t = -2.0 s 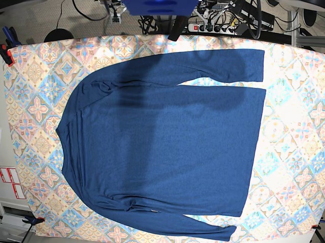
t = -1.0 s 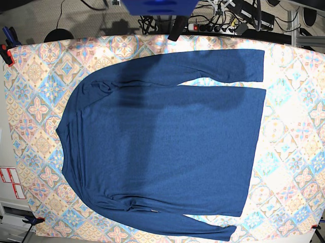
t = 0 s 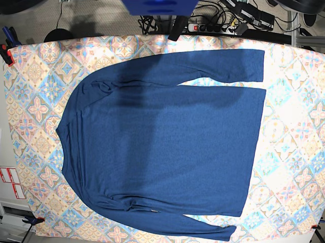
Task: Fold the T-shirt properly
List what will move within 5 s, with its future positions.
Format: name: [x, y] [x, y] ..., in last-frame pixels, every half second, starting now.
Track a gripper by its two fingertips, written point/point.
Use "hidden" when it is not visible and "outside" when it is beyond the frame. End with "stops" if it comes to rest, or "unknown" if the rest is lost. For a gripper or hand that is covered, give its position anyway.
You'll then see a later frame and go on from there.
robot's left gripper: outside [245, 13]/[245, 13] [261, 42]/[256, 43] [261, 56]/[253, 60] [260, 44]/[253, 48] [261, 46]/[255, 51] [260, 46]/[253, 52] [260, 48]/[254, 53] [260, 53]/[254, 57] [256, 47]/[251, 51] [255, 50]/[250, 54]
robot's right gripper: outside [56, 7]/[56, 7] [59, 30]/[59, 30] [60, 37]/[60, 37] [60, 41]/[60, 41] [60, 41]/[60, 41] [60, 41]/[60, 41] [60, 41]/[60, 41] [64, 40]/[64, 40] stops

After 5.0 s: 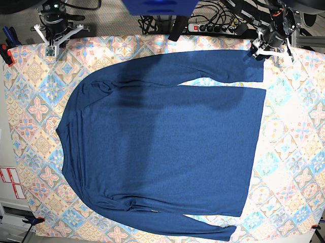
blue long-sleeved T-shirt: [162, 143] [162, 143] [162, 143] [162, 143] [162, 143] [162, 143] [162, 143] [159, 140] [156, 142] [154, 149] [154, 151]
robot's left gripper: [255, 50]/[250, 54] [252, 56]/[251, 56] [251, 56]/[251, 57] [251, 57]/[251, 57] [251, 57]/[251, 57] [251, 57]/[251, 58] [251, 57]/[251, 57] [251, 48]/[250, 48] [253, 64]/[253, 64] [256, 99]/[256, 100] [250, 106]/[250, 106]
robot's right gripper: [65, 40]/[65, 40] [65, 40]/[65, 40] [69, 44]/[66, 44] [81, 71]/[73, 71] [95, 80]/[87, 78] [92, 84]/[84, 81] [94, 84]/[92, 83] [81, 69]/[81, 69] [77, 73]/[77, 72] [80, 99]/[79, 98] [80, 102]/[79, 102]

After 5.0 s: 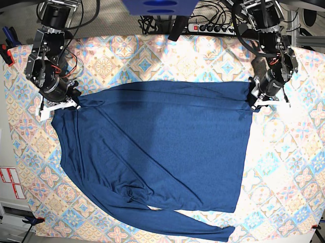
blue long-sleeved T-shirt: [154, 151] [154, 151] [154, 151] [154, 151] [155, 151] [156, 143] [158, 147] [159, 155] [161, 163] stops
robot's left gripper: [250, 106]/[250, 106] [253, 88]/[247, 95] [252, 78]/[246, 85] [247, 90]/[242, 97] [246, 88]/[246, 88] [253, 74]/[253, 74] [259, 105]/[259, 105] [257, 129]/[257, 129] [257, 134]/[256, 137] [264, 117]/[260, 125] [255, 104]/[252, 113]
robot's right gripper: [80, 102]/[79, 102] [80, 101]/[79, 101] [80, 101]/[79, 101] [80, 101]/[79, 101] [80, 101]/[79, 101] [80, 82]/[80, 81] [77, 119]/[77, 119] [82, 137]/[82, 136] [83, 139]/[80, 135] [77, 132]/[72, 126] [72, 126]/[67, 120]

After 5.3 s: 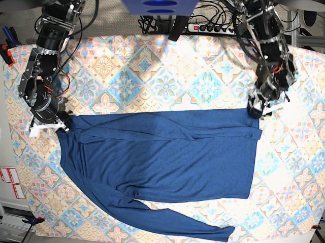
blue long-sleeved T-shirt: [160, 163] [160, 163] [160, 163] [160, 163] [160, 160] [159, 146] [158, 131] [154, 118] [153, 115] stops
robot's left gripper: [251, 108]/[249, 117] [247, 117]/[246, 120] [246, 117]/[246, 118] [246, 117]/[246, 118] [246, 117]/[246, 117] [253, 115]/[253, 115] [255, 85]/[255, 86] [255, 66]/[255, 66] [256, 64]/[255, 65] [270, 54]/[266, 62] [271, 98]/[267, 106]
robot's right gripper: [72, 126]/[67, 119] [72, 125]/[67, 119] [69, 117]/[65, 107] [73, 127]/[70, 117] [73, 122]/[73, 121] [66, 110]/[66, 109] [59, 90]/[58, 89] [51, 70]/[51, 70] [56, 68]/[55, 63] [43, 66]/[42, 59] [54, 97]/[51, 91]

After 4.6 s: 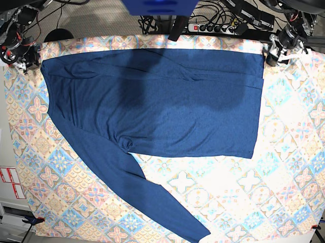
robot's left gripper: [269, 57]/[266, 65] [273, 111]/[270, 119] [259, 144]/[253, 151] [264, 142]/[257, 150] [246, 141]/[237, 147] [234, 140]/[233, 141] [235, 136]/[235, 136] [243, 130]/[243, 130] [246, 130]/[245, 130] [246, 130]/[245, 130] [246, 127]/[246, 127]
robot's right gripper: [41, 66]/[40, 59] [59, 104]/[56, 98] [71, 128]/[65, 123] [70, 126]/[64, 122] [70, 126]/[64, 122] [74, 127]/[68, 123] [79, 139]/[61, 140] [76, 129]/[60, 133] [74, 132]/[61, 135] [81, 128]/[81, 128] [73, 128]/[73, 129]

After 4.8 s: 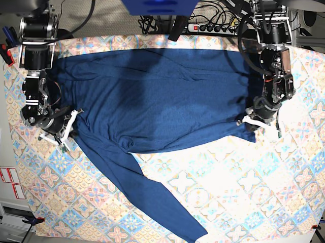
blue long-sleeved T-shirt: [152, 111] [152, 108] [153, 105] [153, 105] [153, 105] [153, 105] [153, 104] [150, 102] [150, 98] [148, 94] [148, 94]
robot's left gripper: [246, 127]/[245, 128] [248, 124]/[247, 124] [261, 117]/[260, 117] [259, 119]/[259, 119] [259, 118]/[259, 119] [259, 118]/[259, 118] [259, 119]/[259, 119] [259, 118]/[259, 118] [262, 110]/[262, 110] [264, 98]/[263, 98] [258, 86]/[252, 88]
robot's right gripper: [74, 128]/[74, 128] [68, 123]/[68, 123] [59, 109]/[59, 109] [66, 124]/[55, 130] [84, 126]/[74, 133] [87, 121]/[78, 127] [83, 125]/[82, 125] [66, 125]/[65, 125] [62, 103]/[61, 103] [67, 99]/[66, 99] [65, 94]/[62, 96]

